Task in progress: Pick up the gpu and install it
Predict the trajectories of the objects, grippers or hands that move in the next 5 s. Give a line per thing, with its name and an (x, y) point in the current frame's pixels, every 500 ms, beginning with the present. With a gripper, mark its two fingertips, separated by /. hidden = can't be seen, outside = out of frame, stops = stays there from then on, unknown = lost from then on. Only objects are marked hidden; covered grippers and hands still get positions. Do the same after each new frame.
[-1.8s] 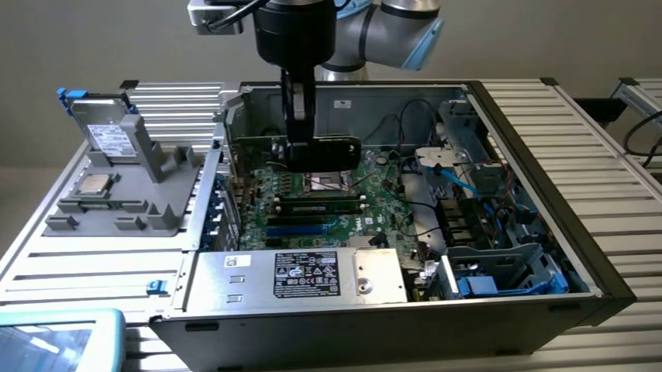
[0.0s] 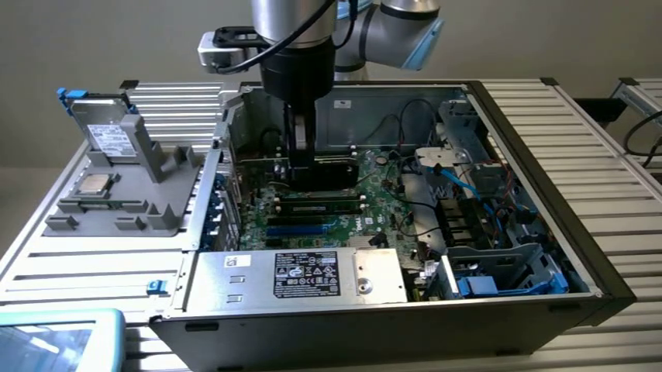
graphics card with black cooler: (298, 175) (298, 182) (299, 189) (299, 194) (298, 198) (295, 204) (293, 207) stops
gripper: (302, 166)/(302, 175) (302, 171)/(303, 181) (302, 178)/(303, 188) (303, 184)/(303, 193) (302, 188)/(303, 198) (301, 192)/(301, 202) (298, 197)/(298, 206) (297, 201)/(297, 210) stops

